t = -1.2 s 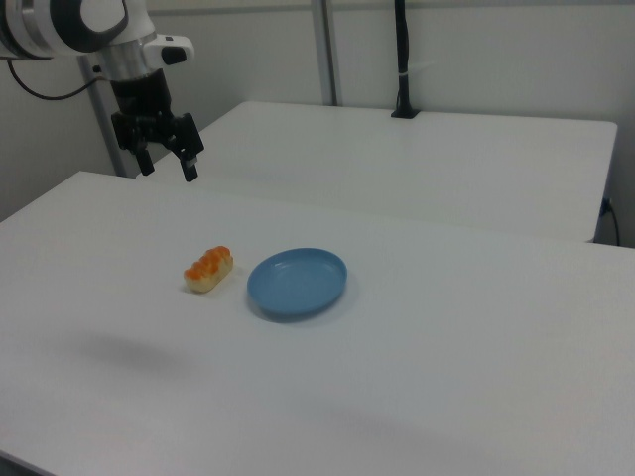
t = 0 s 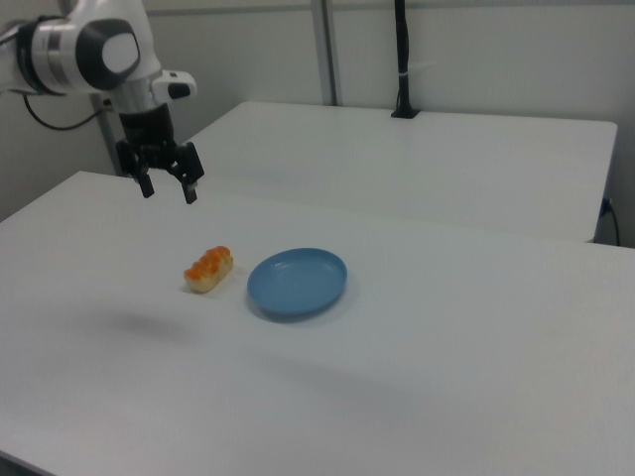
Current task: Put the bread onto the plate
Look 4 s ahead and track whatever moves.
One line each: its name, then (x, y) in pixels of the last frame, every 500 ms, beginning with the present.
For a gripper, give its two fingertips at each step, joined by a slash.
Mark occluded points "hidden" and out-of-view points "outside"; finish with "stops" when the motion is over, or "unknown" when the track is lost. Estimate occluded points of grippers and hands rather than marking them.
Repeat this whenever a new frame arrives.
orange-topped bread roll: (208, 269) (208, 269) (208, 266) (208, 263) (225, 257) (260, 249) (281, 266) (290, 284) (290, 284)
gripper: (191, 201)/(151, 196) (198, 247)/(161, 242) (209, 267)/(175, 262) (204, 267)/(196, 267) (205, 245)/(201, 245) (250, 240)/(247, 240) (290, 255)/(285, 255) (308, 268)/(281, 271) (290, 215)/(250, 217)

